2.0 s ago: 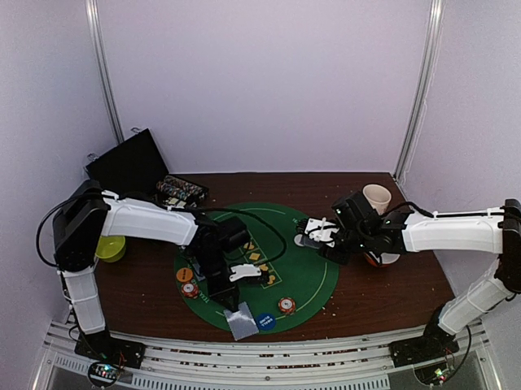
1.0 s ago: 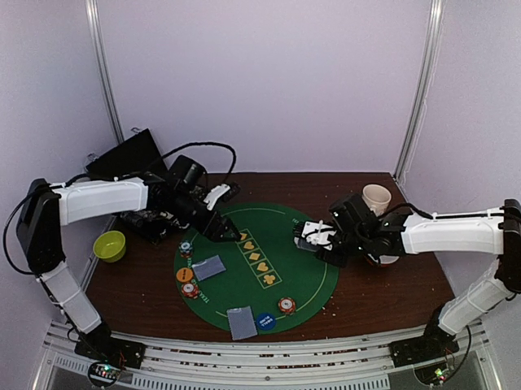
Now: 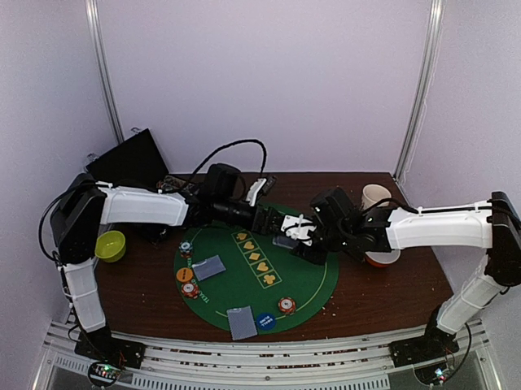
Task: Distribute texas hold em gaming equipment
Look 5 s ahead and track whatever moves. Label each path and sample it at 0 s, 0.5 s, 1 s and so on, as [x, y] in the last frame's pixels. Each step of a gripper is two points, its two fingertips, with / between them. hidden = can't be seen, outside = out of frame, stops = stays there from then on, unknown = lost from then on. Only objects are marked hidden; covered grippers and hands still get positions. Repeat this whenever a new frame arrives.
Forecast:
robot's left gripper: [279, 224]/[291, 228] [276, 225]/[291, 233] [275, 231]/[288, 237] [280, 234]/[287, 238] [273, 232]/[280, 236] [276, 230]/[280, 233] [279, 232]/[279, 232] [270, 229]/[273, 231] [277, 231]/[288, 238] [281, 232]/[286, 235] [274, 230]/[283, 236]

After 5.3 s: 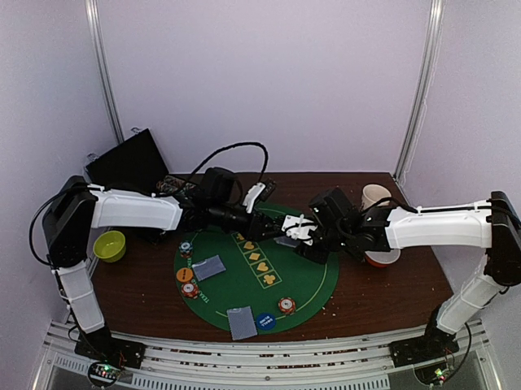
deck of blue-backed cards: [288, 237] [288, 236] [292, 234] [293, 234] [294, 234] [292, 234] [286, 232] [277, 233] [274, 233] [275, 232] [278, 232]
blue-backed playing card: [287, 235] [283, 232] [263, 233] [218, 250] [206, 261] [207, 264] stops
blue-backed playing card: hidden hidden [292, 233] [293, 233] [294, 234] [292, 233] [286, 231] [277, 232] [274, 232] [266, 227] [254, 243]
robot's left gripper: [277, 228]/[283, 232] [276, 226]/[276, 226] [245, 221]/[245, 221] [199, 256]/[199, 256] [195, 260]/[195, 260] [180, 262]/[193, 255] [231, 206]/[246, 207] [259, 227]/[270, 230] [262, 226]/[268, 228] [259, 224]/[260, 224] [234, 216]/[234, 217]
robot's right gripper: [295, 251]/[300, 234] [295, 250]/[301, 233] [299, 247]/[305, 230] [300, 247]/[306, 231] [300, 248]/[306, 232] [301, 249]/[307, 233] [291, 246]/[297, 229] [281, 248]/[287, 231] [279, 247]/[285, 230] [280, 246]/[286, 229] [287, 245]/[293, 228]

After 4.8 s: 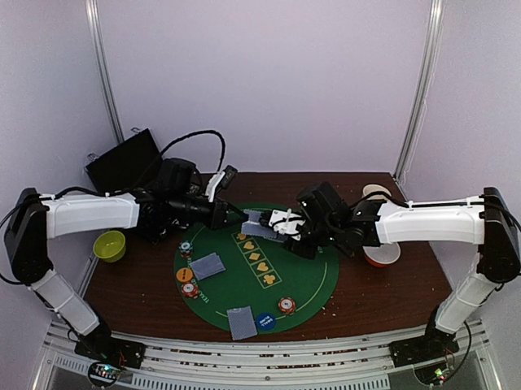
deck of blue-backed cards: [275, 232] [286, 230] [293, 231] [294, 232] [294, 232] [293, 232] [292, 233] [287, 233] [281, 231] stops
blue-backed playing card: [259, 223] [244, 287] [236, 322] [239, 324] stops
three of spades card: [275, 232] [286, 229] [293, 230] [294, 231] [294, 231] [293, 231] [292, 232] [287, 232] [281, 230] [279, 228] [276, 225]
robot's left gripper: [246, 218]/[246, 218] [226, 262]/[226, 262] [229, 317]/[229, 317] [238, 310]/[238, 310] [240, 307]/[239, 308] [244, 293]/[244, 306] [227, 216]/[237, 232] [248, 208]/[262, 212] [264, 218]/[276, 222] [269, 222]/[279, 226] [267, 218]/[271, 220]
robot's right gripper: [283, 245]/[288, 228] [296, 242]/[302, 225] [299, 242]/[305, 225] [300, 245]/[306, 228] [300, 245]/[306, 228] [300, 245]/[306, 228] [300, 245]/[306, 228] [293, 244]/[298, 227] [286, 247]/[292, 229] [283, 243]/[289, 226] [284, 243]/[290, 225]

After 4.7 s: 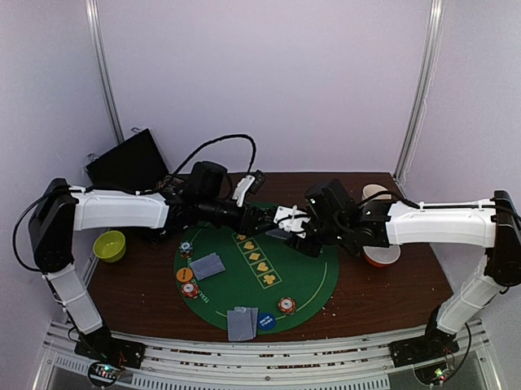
three of spades card: [278, 227] [269, 219] [245, 202] [219, 198] hidden [245, 229] [243, 234] [243, 238] [243, 236] stops
robot's left gripper: [267, 220]/[276, 225] [267, 217]/[267, 217] [231, 193]/[231, 193] [219, 196]/[219, 196] [236, 211]/[236, 211] [238, 235]/[238, 238] [236, 241]/[236, 244] [238, 244]/[238, 246] [237, 228]/[234, 241] [223, 222]/[221, 240] [232, 206]/[242, 234]

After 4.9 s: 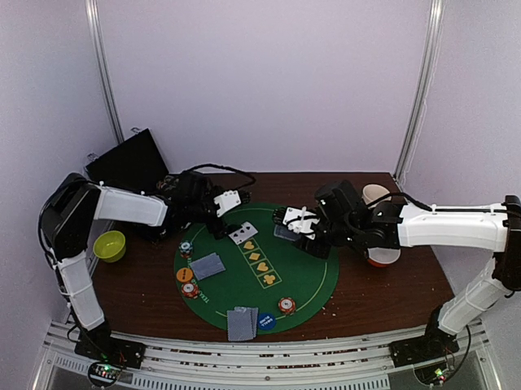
eight of diamonds card: [287, 229] [288, 229] [289, 230] [289, 230] [289, 230] [289, 230] [287, 229] [286, 228] [282, 226] [267, 220] [242, 218]
robot's left gripper: [231, 200]/[241, 228] [232, 216]/[243, 239] [234, 222]/[244, 247] [233, 221]/[242, 245] [229, 217]/[238, 242] [248, 181]/[262, 197] [272, 217]/[282, 229] [277, 220]/[289, 228] [272, 216]/[277, 222] [254, 212]/[254, 212] [232, 213]/[232, 213]

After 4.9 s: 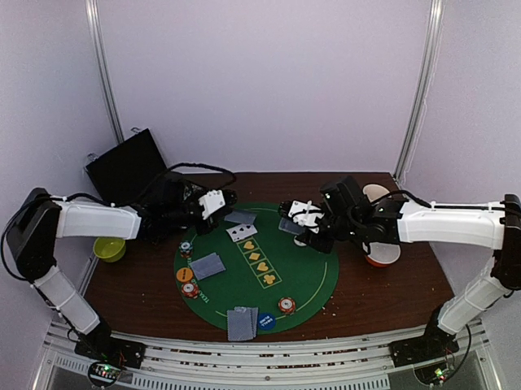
eight of diamonds card: [240, 217] [253, 230] [256, 241] [254, 246] stops
blue-backed playing card: [291, 223] [294, 222] [296, 222] [296, 222] [296, 222] [295, 222] [295, 223] [291, 221] [288, 220] [281, 218] [242, 218]
robot's left gripper: [231, 211]/[231, 211] [248, 225]/[249, 225] [246, 249]/[246, 249] [244, 248]/[243, 251] [237, 238]/[233, 253] [251, 176]/[265, 195] [276, 209]/[288, 222] [281, 211]/[293, 221] [278, 209]/[285, 216] [271, 213]/[271, 214] [227, 210]/[227, 210]

